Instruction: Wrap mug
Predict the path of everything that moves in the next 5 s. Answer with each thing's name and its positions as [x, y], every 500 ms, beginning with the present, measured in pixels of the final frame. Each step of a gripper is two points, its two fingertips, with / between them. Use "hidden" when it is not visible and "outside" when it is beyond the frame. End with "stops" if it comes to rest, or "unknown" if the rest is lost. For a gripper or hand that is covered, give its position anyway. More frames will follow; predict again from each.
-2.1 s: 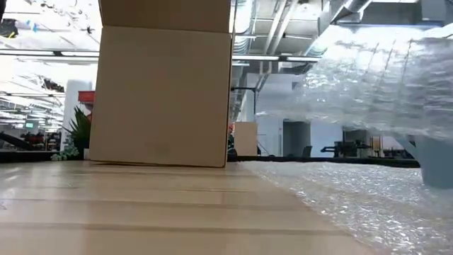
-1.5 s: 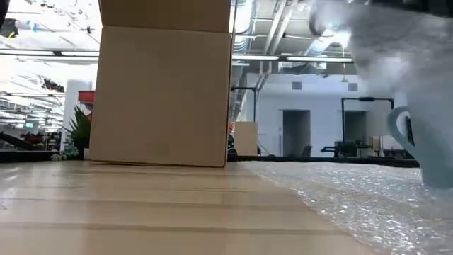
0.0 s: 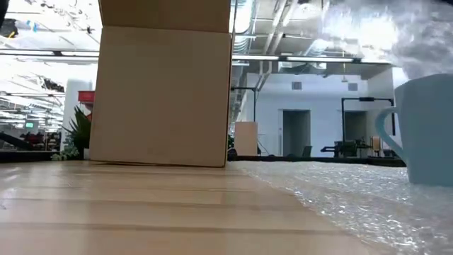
light blue mug: [431, 130] [418, 131] [405, 131] [397, 132] [398, 132] [398, 133] [398, 133] [396, 133] [392, 132] [388, 131] [386, 131]
clear bubble wrap sheet: [400, 117] [388, 117] [375, 117] [365, 118] [357, 122] [360, 131] [366, 136] [365, 133] [358, 129] [351, 125] [357, 130]
clear bubble wrap sheet: [379, 195] [372, 196] [365, 198] [361, 198] [361, 198] [359, 199] [352, 199] [348, 199] [351, 199] [354, 198] [355, 198]
black robot gripper: outside outside outside [407, 60]/[425, 62] outside [406, 43]/[422, 44] [397, 110]/[415, 110] [389, 112]/[405, 112] [380, 92]/[393, 92] [371, 71]/[380, 71] [383, 89]/[396, 89]

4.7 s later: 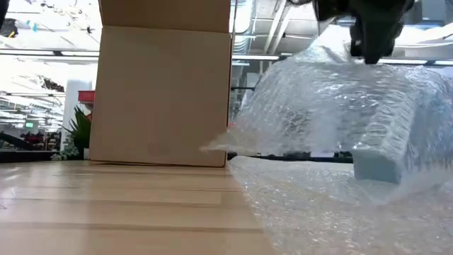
clear bubble wrap sheet: [348, 124] [362, 135] [365, 135] [363, 133] [360, 134] stops
clear bubble wrap sheet: [355, 198] [355, 198] [346, 199] [342, 198] stops
black robot gripper: [367, 63]/[375, 63] [393, 106]/[409, 106] [382, 124]/[398, 124] [378, 123]/[393, 123] [371, 114]/[387, 114] [366, 103]/[381, 103] [354, 62]/[370, 65] [341, 45]/[354, 48] [335, 90]/[347, 90] [331, 137]/[350, 137] [327, 151]/[340, 151]

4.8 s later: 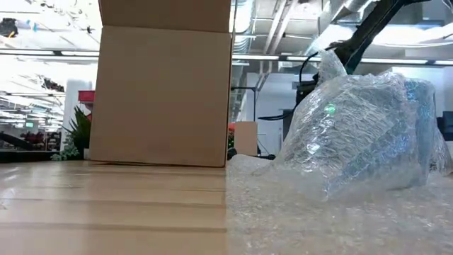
black robot gripper: [322, 156]/[340, 156] [335, 138]/[342, 138] [343, 114]/[353, 114] [334, 139]/[359, 139] [340, 144]/[367, 144] [342, 154]/[358, 154] [346, 149]/[355, 149] [342, 145]/[363, 145] [338, 140]/[363, 140] [334, 135]/[362, 135] [332, 133]/[361, 133]

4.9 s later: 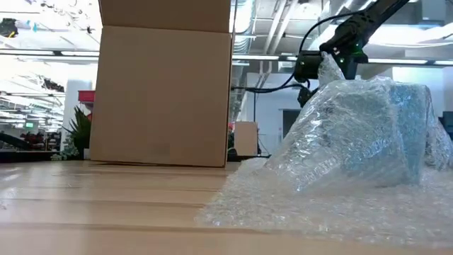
clear bubble wrap sheet: [357, 135] [357, 135] [357, 135] [357, 135] [357, 135] [357, 135] [357, 135] [357, 135] [357, 135] [355, 131] [351, 103]
black robot gripper: [331, 131]/[361, 131] [334, 143]/[362, 143] [335, 150]/[362, 150] [336, 154]/[361, 154] [336, 154]/[356, 154] [336, 154]/[355, 154] [338, 154]/[354, 154] [341, 154]/[352, 154] [343, 154]/[350, 154] [356, 98]/[363, 98] outside

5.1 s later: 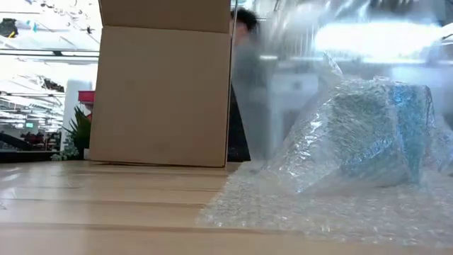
clear bubble wrap sheet: [350, 96] [333, 92] [328, 93] [331, 95] [334, 105] [336, 110] [338, 111] [337, 112] [333, 115] [343, 116] [341, 118]
black robot gripper: outside outside outside [343, 7]/[379, 10] [331, 23]/[377, 32] outside outside [368, 76]/[378, 77] [389, 74]/[402, 75] [368, 33]/[387, 33] [369, 86]/[396, 86]

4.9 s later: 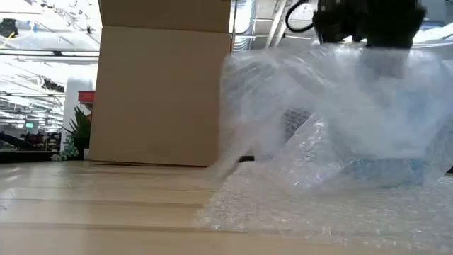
light blue mug: [377, 133] [384, 134] [383, 106] [370, 124] [368, 130] stops
clear bubble wrap sheet: [340, 118] [346, 119] [347, 92] [336, 105] [333, 110] [333, 110] [331, 115] [329, 121] [331, 117] stops
clear bubble wrap sheet: [335, 196] [327, 201] [327, 204] [321, 205] [319, 205] [318, 205] [319, 206] [323, 208] [324, 208] [323, 208] [320, 208]
black robot gripper: [372, 79]/[393, 81] [360, 111]/[408, 105] [357, 83]/[411, 76] [343, 103]/[391, 97] [347, 103]/[390, 100] [357, 95]/[396, 94] [362, 96]/[395, 95] [366, 85]/[389, 83] [379, 62]/[397, 62] [377, 60]/[394, 61] [355, 52]/[370, 53]

